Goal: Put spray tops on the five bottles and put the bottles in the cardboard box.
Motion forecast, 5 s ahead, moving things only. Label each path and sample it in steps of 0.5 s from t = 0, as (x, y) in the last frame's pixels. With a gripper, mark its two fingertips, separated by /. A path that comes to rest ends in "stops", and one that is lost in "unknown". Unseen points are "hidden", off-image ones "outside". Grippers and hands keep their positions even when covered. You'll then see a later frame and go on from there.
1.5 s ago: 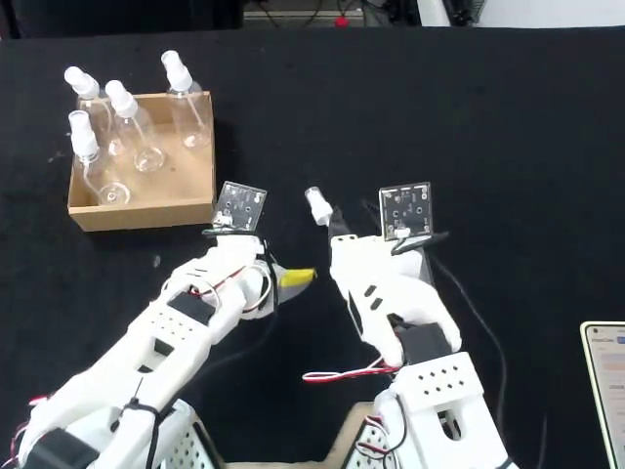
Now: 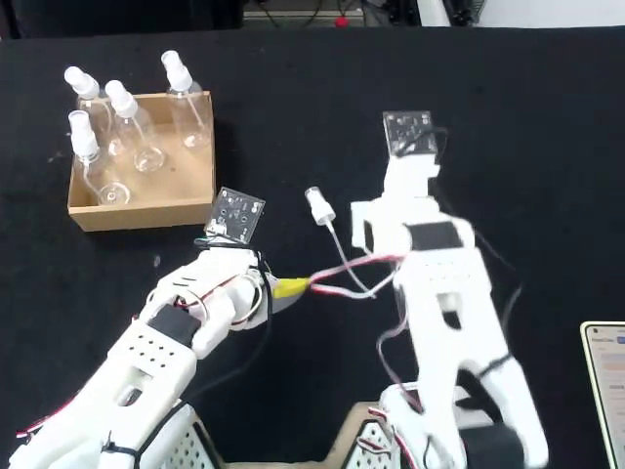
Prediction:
clear plastic bottle: hidden (414, 283) (414, 283) (417, 284) (413, 286) (396, 286) (363, 272) (318, 267) (291, 284) stops
left gripper: (305, 284)/(311, 282) (305, 284)/(311, 282) (305, 284)/(311, 282) (305, 284)/(311, 282) (305, 284)/(311, 282) (305, 284)/(311, 282) (300, 278)/(305, 276) (289, 266)/(295, 264) (281, 260)/(287, 258) (296, 271)/(302, 269) (308, 268)/(315, 265)
right gripper: (383, 223)/(394, 221) (386, 269)/(431, 262) (384, 288)/(440, 274) (387, 295)/(442, 273) (388, 299)/(434, 274) (376, 292)/(413, 275) (343, 272)/(381, 261) (320, 251)/(358, 239) (345, 232)/(386, 220) (365, 243)/(395, 237) (371, 246)/(396, 242)

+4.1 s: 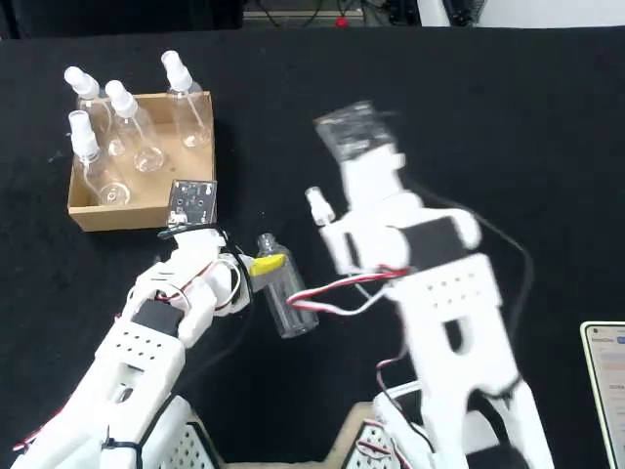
clear plastic bottle: (286, 287) (295, 283) (295, 283) (295, 283) (286, 289) (277, 295) (277, 295) (277, 295) (266, 293) (212, 285) (158, 276)
left gripper: (279, 259)/(285, 257) (300, 275)/(307, 273) (311, 266)/(317, 263) (307, 274)/(313, 272) (285, 275)/(312, 278) (264, 277)/(311, 285) (262, 278)/(309, 288) (260, 280)/(306, 290) (258, 280)/(302, 290) (252, 272)/(291, 281) (246, 264)/(281, 272)
right gripper: (350, 229)/(392, 216) (369, 247)/(395, 242) (372, 246)/(396, 241) (372, 246)/(396, 241) (372, 247)/(396, 242) (372, 248)/(396, 243) (389, 249)/(413, 247) (406, 250)/(429, 251) (420, 251)/(441, 254) stops

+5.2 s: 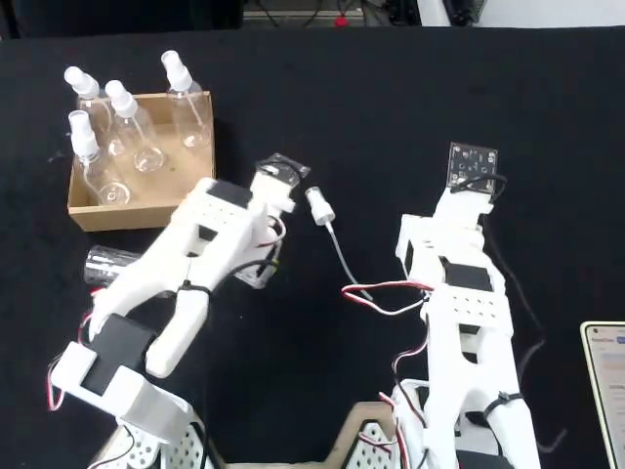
clear plastic bottle: (137, 273) (136, 281) (135, 290) (136, 297) (138, 300) (141, 304) (185, 296) (231, 300) (250, 309) (250, 311) (248, 305)
left gripper: (244, 261)/(276, 269) (207, 267)/(230, 294) (171, 272)/(183, 319) (150, 277)/(157, 333) (155, 282)/(162, 330) (151, 284)/(167, 331) (189, 276)/(213, 310) (231, 277)/(262, 303) (249, 282)/(283, 306) stops
right gripper: (420, 251)/(441, 254) (420, 251)/(441, 254) (420, 251)/(441, 254) (420, 251)/(441, 254) (420, 251)/(441, 254) (420, 251)/(441, 254) (420, 251)/(441, 254) (420, 251)/(441, 254) (404, 252)/(426, 252) (392, 252)/(415, 251) (376, 236)/(400, 232)

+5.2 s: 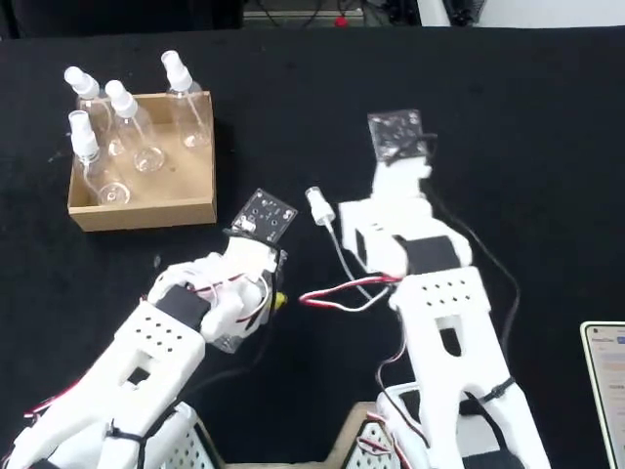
clear plastic bottle: (248, 302) (232, 290) (232, 290) (232, 290) (233, 289) (234, 286) (234, 286) (234, 286) (234, 286) (234, 286) (230, 276)
white spray top with tube: (334, 236) (334, 237) (333, 238) (332, 241) (343, 251) (359, 262) hidden hidden hidden (400, 238) (351, 180)
left gripper: (250, 278)/(285, 299) (232, 265)/(269, 283) (232, 265)/(269, 283) (232, 265)/(269, 283) (233, 263)/(269, 281) (233, 261)/(270, 278) (233, 261)/(270, 278) (233, 261)/(270, 278) (233, 261)/(270, 278) (233, 261)/(269, 278) (227, 253)/(267, 267)
right gripper: (365, 225)/(391, 220) (335, 208)/(367, 201) (325, 210)/(354, 203) (316, 215)/(340, 208) (324, 224)/(342, 218) (346, 235)/(364, 228) (360, 241)/(377, 233) (374, 248)/(391, 238) (381, 233)/(399, 225) (386, 210)/(405, 204) (331, 144)/(360, 139)

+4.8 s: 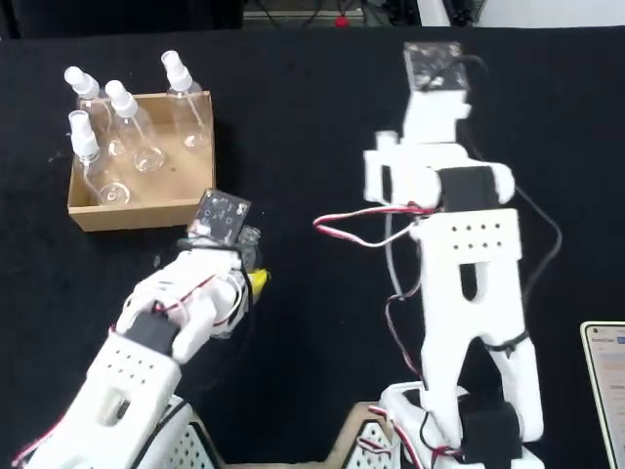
clear plastic bottle: (231, 283) (228, 266) (198, 245) (202, 238) (207, 235) (214, 235) (217, 220) (223, 222) (226, 223) stops
white spray top with tube: (390, 205) (292, 142) (233, 100) (252, 93) (254, 88) (245, 86) (264, 82) (251, 96) (245, 120) (241, 160) (229, 190)
left gripper: (230, 257)/(269, 273) (222, 246)/(264, 259) (186, 224)/(231, 234) (188, 217)/(234, 226) (194, 213)/(240, 223) (203, 212)/(248, 224) (201, 193)/(252, 203) (208, 196)/(260, 205) stops
right gripper: (378, 166)/(401, 164) (260, 110)/(297, 101) (211, 62)/(250, 56) (231, 55)/(275, 49) (234, 52)/(279, 46) (226, 52)/(270, 47) (246, 55)/(290, 51) (236, 68)/(280, 63) (230, 94)/(272, 87) (226, 138)/(267, 131) (207, 167)/(246, 150)

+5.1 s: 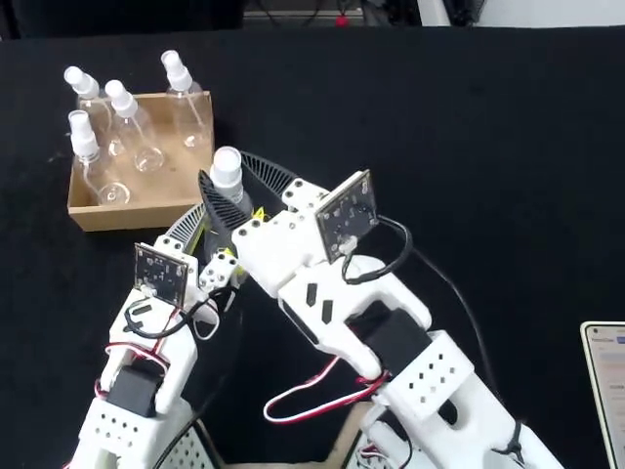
clear plastic bottle: (228, 225) (228, 225) (228, 225) (228, 225) (228, 225) (228, 225) (228, 225) (228, 225) (188, 202) (162, 179) (174, 174)
white spray top with tube: (227, 195) (229, 189) (227, 195) (230, 193) (230, 193) (228, 195) (229, 194) (230, 194) (184, 179) (152, 159) (167, 148)
left gripper: (212, 197)/(264, 207) (212, 197)/(264, 207) (212, 197)/(264, 207) (212, 197)/(264, 207) (212, 197)/(264, 207) (212, 197)/(264, 207) (212, 197)/(264, 207) (212, 197)/(264, 207) (164, 180)/(221, 177) (132, 161)/(190, 152) (151, 154)/(201, 149)
right gripper: (202, 172)/(240, 152) (208, 168)/(243, 150) (202, 182)/(237, 152) (257, 123)/(267, 120) (234, 127)/(243, 123) (224, 141)/(232, 137) (227, 129)/(235, 125) (321, 150)/(328, 148) (316, 181)/(323, 178) (313, 180)/(320, 177) (311, 181)/(317, 178)

